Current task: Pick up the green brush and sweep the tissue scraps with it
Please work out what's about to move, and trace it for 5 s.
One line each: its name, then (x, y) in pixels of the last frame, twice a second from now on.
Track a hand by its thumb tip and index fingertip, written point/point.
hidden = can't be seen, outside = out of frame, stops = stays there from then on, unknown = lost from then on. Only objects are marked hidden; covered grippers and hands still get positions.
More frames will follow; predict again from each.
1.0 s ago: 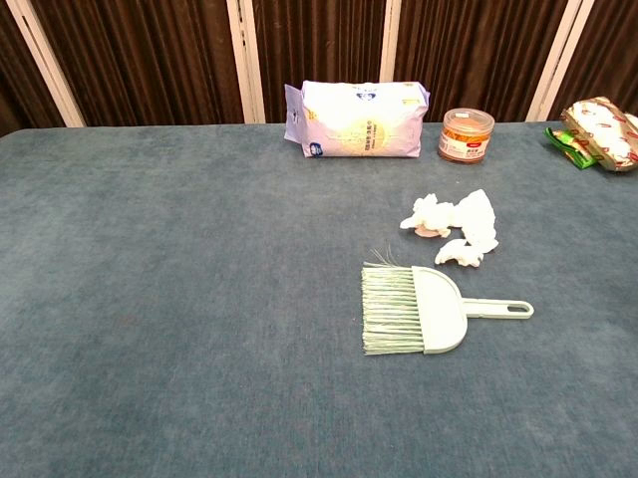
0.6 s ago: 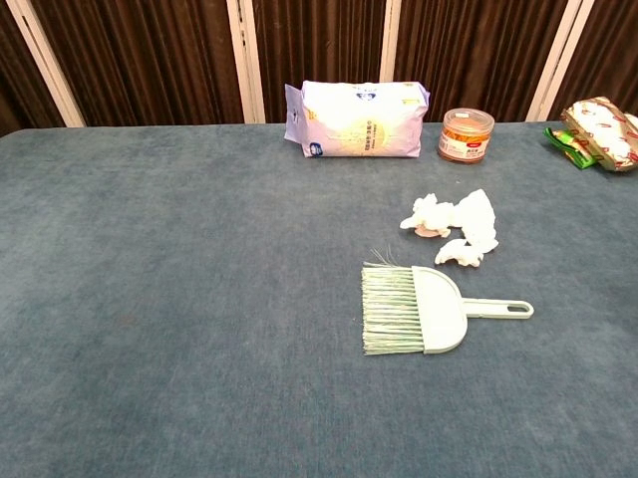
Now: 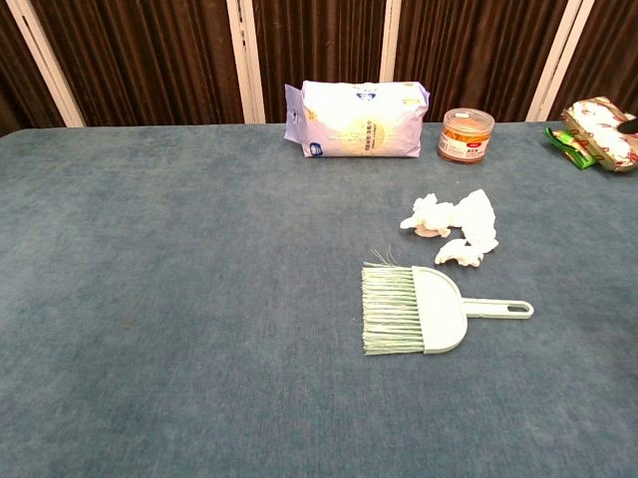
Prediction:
green hand brush: (427, 310) (427, 310) (427, 310) (427, 310) (427, 310) (429, 303) (425, 267) (411, 239) (460, 200) (556, 140) (526, 137)
large crumpled white tissue wad: (427, 216) (427, 216) (427, 216) (427, 216) (427, 216) (427, 216) (427, 216) (427, 216) hidden (506, 204) (512, 205)
white and black robot hand: (636, 214)/(618, 128) (536, 278)/(503, 234) (494, 304)/(475, 273) (496, 316)/(479, 287) (492, 326)/(480, 299) (492, 315)/(487, 293) (491, 266)/(485, 244) (472, 233)/(466, 214) (515, 184)/(508, 168) (618, 114)/(608, 95) (596, 107)/(584, 86)

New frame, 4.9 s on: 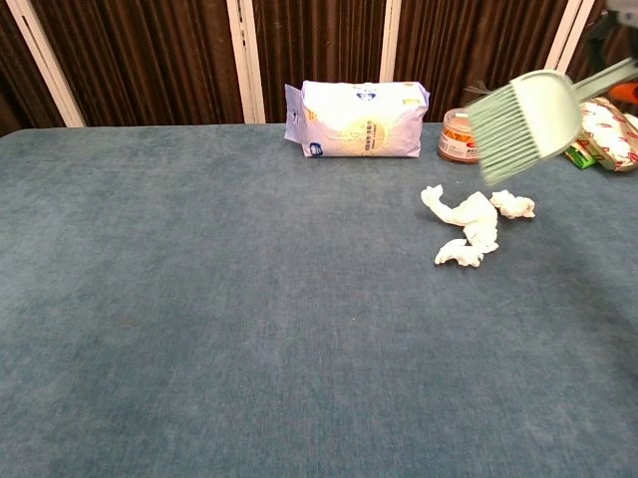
green hand brush: (537, 121) (479, 202) (488, 222) (593, 149) (550, 134) (510, 188) (541, 194) (604, 139) (581, 140) (512, 245) (520, 292)
large crumpled white tissue wad: (512, 205) (512, 205) (512, 205) (529, 194) (536, 190) (536, 190) hidden (536, 190) stops
long twisted white tissue: (466, 210) (466, 210) (468, 207) (469, 208) (469, 213) (469, 213) (488, 200) (494, 180) (473, 175) stops
small white tissue ball: (481, 237) hidden hidden (486, 234) (486, 234) hidden hidden (542, 210) stops
small crumpled white tissue scrap: (459, 253) hidden hidden (536, 227) (566, 234) stops
white and black robot hand: (610, 92)/(598, 70) (540, 166)/(526, 149) (545, 193)/(533, 178) (636, 124)/(636, 105) (614, 100)/(602, 81) (566, 153)/(555, 137) (597, 159)/(586, 144) (636, 116)/(636, 96) (636, 123)/(636, 101) (581, 222)/(570, 202) (612, 267)/(555, 198)

